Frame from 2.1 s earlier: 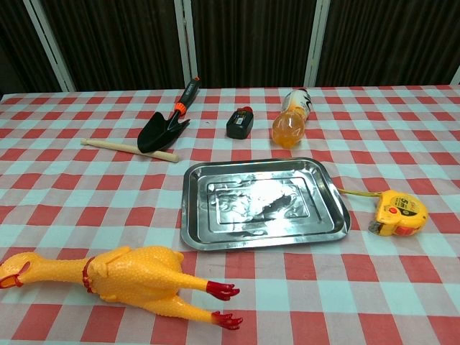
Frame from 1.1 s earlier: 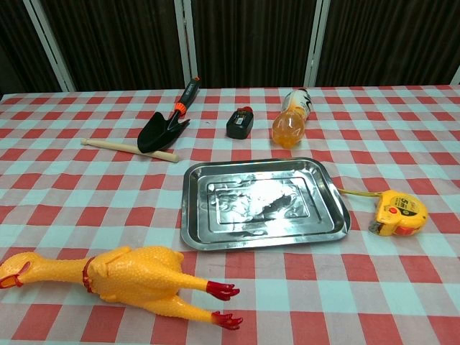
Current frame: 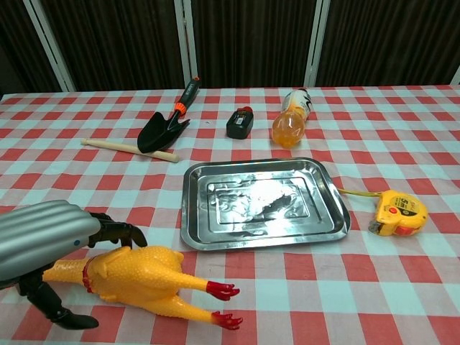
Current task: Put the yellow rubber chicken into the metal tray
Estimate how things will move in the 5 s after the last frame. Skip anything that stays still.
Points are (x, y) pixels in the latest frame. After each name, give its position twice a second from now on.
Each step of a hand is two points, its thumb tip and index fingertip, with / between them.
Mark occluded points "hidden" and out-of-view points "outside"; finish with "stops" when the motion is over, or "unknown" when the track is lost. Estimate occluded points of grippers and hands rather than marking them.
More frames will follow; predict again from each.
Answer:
yellow rubber chicken: (122, 280) (122, 280) (126, 276) (119, 244) (122, 187) (140, 126) (214, 107) (272, 116) (301, 131) (315, 141) (313, 138)
left robot hand: (98, 323)/(146, 246) (106, 313)/(144, 248) (116, 298)/(141, 245) (104, 260)/(127, 212) (106, 202)/(128, 152) (125, 139)/(143, 85) (195, 119)/(214, 63) (252, 130)/(273, 73) (280, 144)/(304, 88) (295, 154)/(319, 98) (295, 155)/(320, 99)
right robot hand: outside outside outside outside outside (459, 158)/(421, 63) (431, 182)/(372, 82) (390, 187)/(336, 91) (364, 190)/(321, 98) (348, 180)/(326, 101) (342, 173)/(338, 106)

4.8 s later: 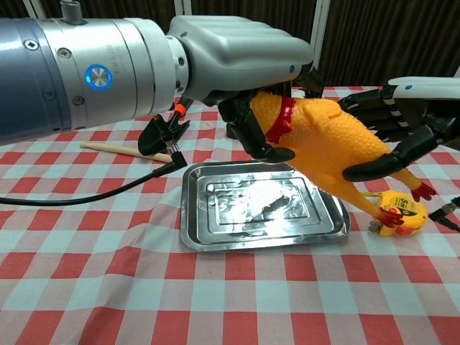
yellow rubber chicken: (313, 139) (312, 137) (314, 136) (318, 135) (317, 125) (319, 124) (328, 132) (331, 138) stops
left robot hand: (295, 155)/(320, 98) (296, 157)/(321, 99) (296, 159)/(319, 100) (298, 152)/(320, 96) (299, 139)/(319, 85) (300, 136)/(318, 84) (309, 144)/(326, 94) (312, 148)/(329, 99) (313, 152)/(330, 101) stops
right robot hand: (343, 175)/(336, 105) (341, 170)/(340, 106) (342, 164)/(346, 111) (352, 164)/(354, 110) (373, 152)/(353, 98) (384, 179)/(356, 100) (372, 178)/(348, 100) (364, 174)/(352, 105) (360, 170)/(357, 109) (359, 166)/(358, 107) (361, 170)/(359, 111)

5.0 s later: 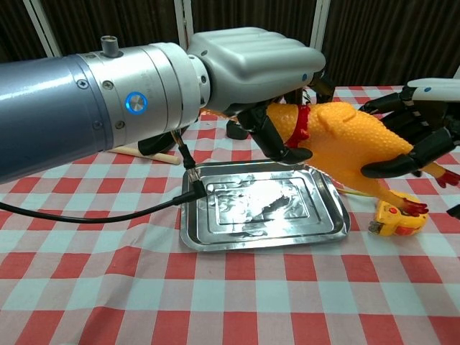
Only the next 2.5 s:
yellow rubber chicken: (332, 140) (313, 141) (277, 144) (232, 158) (237, 186) (230, 191)
left robot hand: (312, 155)/(331, 103) (295, 153)/(312, 105) (259, 157)/(271, 111) (220, 169)/(226, 132) (228, 197)/(231, 163) (229, 206)/(247, 135)
right robot hand: (361, 170)/(359, 111) (386, 187)/(345, 97) (437, 160)/(400, 71) outside outside outside

